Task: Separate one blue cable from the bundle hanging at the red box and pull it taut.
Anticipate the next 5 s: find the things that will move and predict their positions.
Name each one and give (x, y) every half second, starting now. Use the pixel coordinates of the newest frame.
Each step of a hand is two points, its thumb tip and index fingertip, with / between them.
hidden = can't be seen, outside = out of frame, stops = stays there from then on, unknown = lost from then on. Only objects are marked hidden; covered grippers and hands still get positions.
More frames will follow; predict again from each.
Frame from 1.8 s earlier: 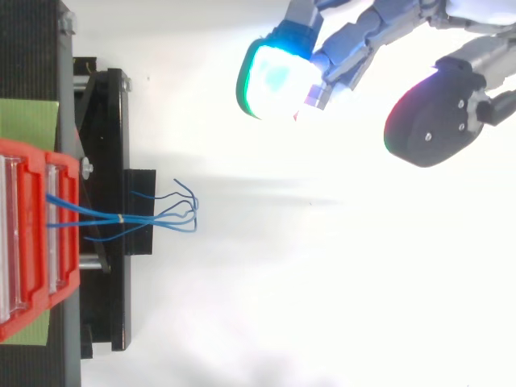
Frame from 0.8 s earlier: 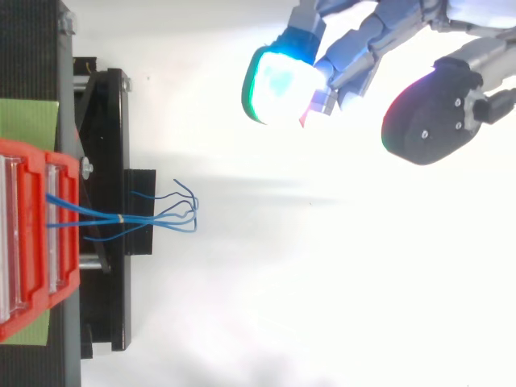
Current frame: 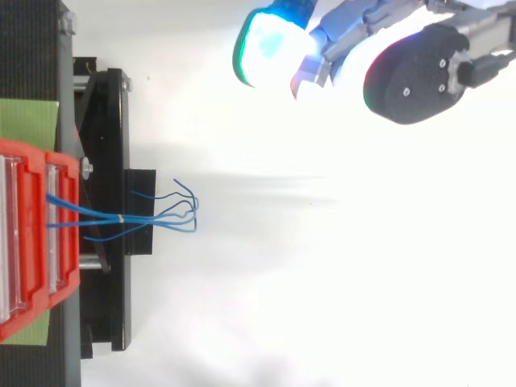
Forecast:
blue cable: (139, 214) (139, 214) (139, 214) (139, 214) (139, 214) (139, 214) (139, 216) (139, 218) (139, 226) (141, 239) (141, 251)
blue cable: (135, 218) (135, 218) (135, 218) (135, 218) (135, 218) (135, 218) (135, 219) (135, 221) (135, 229) (137, 243) (139, 255)
blue cable: (141, 219) (141, 219) (141, 219) (141, 219) (141, 219) (141, 219) (141, 220) (141, 221) (142, 227) (149, 237) (152, 250)
robot hand with glowing fingertips: (362, 98)/(264, 84) (351, 76)/(252, 65) (294, 92)/(220, 70) (239, 131)/(190, 97) (212, 242)/(163, 188) (199, 243)/(153, 189) (192, 248)/(150, 194) (187, 263)/(144, 206) (179, 286)/(135, 229) (164, 302)/(126, 253) (154, 309)/(123, 268)

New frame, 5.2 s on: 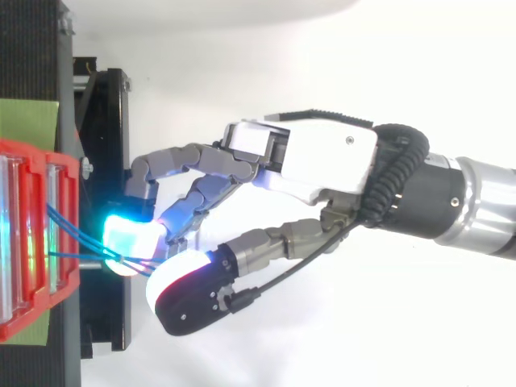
blue cable: (141, 255) (147, 260) (148, 264) (152, 266) (157, 267) (157, 264) (160, 262) (159, 260) (160, 258) (161, 253) (159, 249)
blue cable: (139, 259) (144, 264) (146, 268) (149, 271) (153, 273) (153, 270) (156, 268) (155, 265) (156, 263) (156, 259) (154, 255)
blue cable: (152, 256) (155, 262) (157, 269) (161, 272) (167, 273) (160, 276) (163, 282) (162, 280) (162, 280) (160, 281) (157, 282)
robot hand with glowing fingertips: (153, 311)/(123, 273) (143, 307)/(123, 287) (138, 319)/(121, 302) (146, 338)/(128, 309) (161, 362)/(140, 310) (143, 338)/(143, 307) (157, 352)/(143, 307) (147, 335)/(140, 304) (146, 327)/(141, 300) (153, 312)/(150, 292) (153, 289)/(154, 282)

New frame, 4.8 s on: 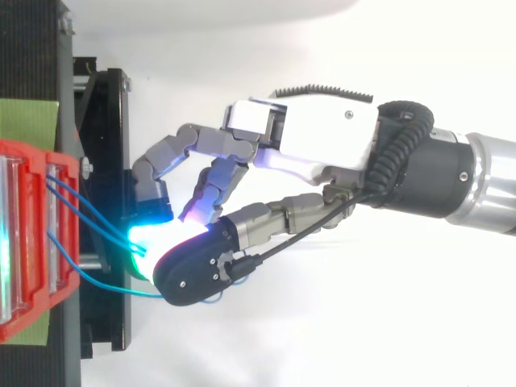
blue cable: (159, 248) (158, 249) (156, 254) (153, 255) (153, 259) (153, 260) (170, 272) (157, 257) (150, 249) (152, 248) (156, 243)
blue cable: (154, 254) (153, 256) (151, 261) (148, 261) (148, 267) (148, 268) (164, 281) (151, 265) (143, 257) (145, 256) (149, 251)
blue cable: (157, 282) (156, 281) (149, 279) (148, 278) (148, 279) (148, 280) (167, 314) (150, 292) (141, 278) stops
robot hand with glowing fingertips: (152, 282)/(155, 283) (154, 299)/(152, 281) (160, 312)/(148, 285) (153, 294)/(139, 281) (150, 298)/(139, 288) (148, 286)/(139, 289) (148, 290)/(141, 291) (151, 301)/(131, 286) (149, 316)/(124, 289) (140, 322)/(119, 295) (137, 319)/(122, 298)

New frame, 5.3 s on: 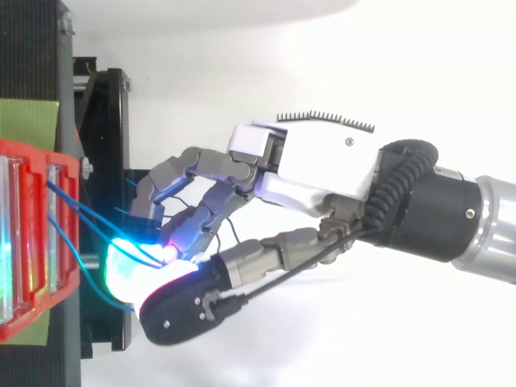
blue cable: (160, 241) (161, 237) (162, 236) (163, 235) (163, 230) (163, 226) (163, 226) (164, 223) (166, 223) (167, 222) (167, 218)
blue cable: (152, 249) (153, 248) (155, 246) (156, 244) (155, 240) (155, 237) (155, 236) (156, 234) (157, 233) stops
blue cable: (143, 276) (143, 273) (143, 271) (143, 270) (143, 271) (143, 269) (143, 271) (143, 268) (143, 267) (143, 264) (143, 260)
robot hand with glowing fingertips: (138, 324)/(127, 302) (131, 309)/(135, 303) (133, 311)/(139, 302) (135, 313)/(143, 302) (139, 310)/(147, 297) (134, 290)/(146, 295) (140, 306)/(148, 295) (133, 289)/(151, 291) (138, 304)/(153, 291) (130, 283)/(154, 289) (137, 298)/(157, 288)

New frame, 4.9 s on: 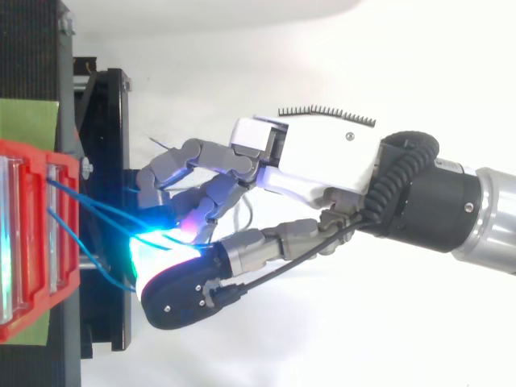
blue cable: (167, 220) (167, 211) (166, 211) (167, 185) (167, 188) (167, 186) (168, 189) (169, 192) (176, 193) (179, 190) (181, 185)
blue cable: (157, 231) (157, 224) (157, 223) (156, 198) (155, 200) (154, 202) (152, 223) (151, 231) (153, 229) (145, 227) (145, 224)
blue cable: (143, 260) (143, 262) (143, 256) (143, 256) (143, 255) (143, 251) (142, 252) (143, 254) (143, 254) (140, 248) (139, 249)
robot hand with glowing fingertips: (139, 307)/(156, 289) (129, 260)/(158, 281) (143, 302)/(161, 282) (158, 210)/(182, 252) (160, 236)/(178, 246) (150, 210)/(173, 235) (150, 254)/(168, 246) (153, 271)/(165, 253) (173, 286)/(185, 252) (201, 293)/(189, 245) (171, 217)/(189, 239)

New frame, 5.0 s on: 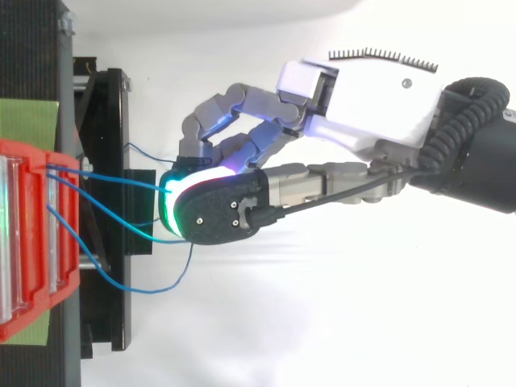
blue cable: (181, 185) (185, 181) (183, 179) (184, 177) (186, 175) (188, 176) (193, 179) stops
robot hand with glowing fingertips: (171, 217)/(189, 239) (169, 222)/(192, 232) (175, 216)/(192, 219) (176, 211)/(192, 214) (181, 202)/(196, 214) (188, 199)/(201, 216) (190, 208)/(200, 221) stops

